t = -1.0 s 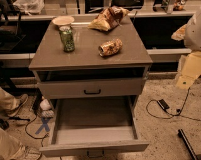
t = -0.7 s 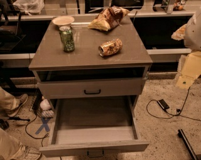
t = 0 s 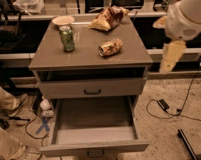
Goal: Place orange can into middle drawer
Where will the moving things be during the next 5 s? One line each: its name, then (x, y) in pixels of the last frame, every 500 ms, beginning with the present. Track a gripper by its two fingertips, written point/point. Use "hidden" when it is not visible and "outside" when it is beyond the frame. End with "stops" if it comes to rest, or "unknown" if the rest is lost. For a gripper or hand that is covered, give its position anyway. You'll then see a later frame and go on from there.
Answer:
orange can: (111, 48) (111, 48) (111, 48) (111, 48) (111, 48) (111, 48) (111, 48) (119, 49) (127, 49) (140, 56) (140, 67)
robot gripper: (164, 72)/(154, 26) (149, 64)/(137, 24) (135, 58)/(124, 24) (125, 57)/(116, 26) (118, 58)/(110, 28) (115, 57)/(109, 33) (112, 55)/(108, 41) (120, 55)/(117, 42) (129, 56)/(125, 43) (141, 64)/(137, 49) (141, 75)/(138, 60)

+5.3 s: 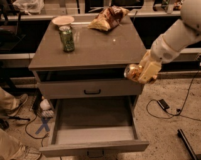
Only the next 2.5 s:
orange can: (141, 74) (129, 92) (117, 106) (116, 109) (111, 116) (107, 120)
robot gripper: (141, 82)/(138, 68) (129, 99)/(128, 86) (116, 112)/(116, 99) (114, 115)/(115, 103) (109, 121)/(110, 111) (104, 124)/(106, 115)

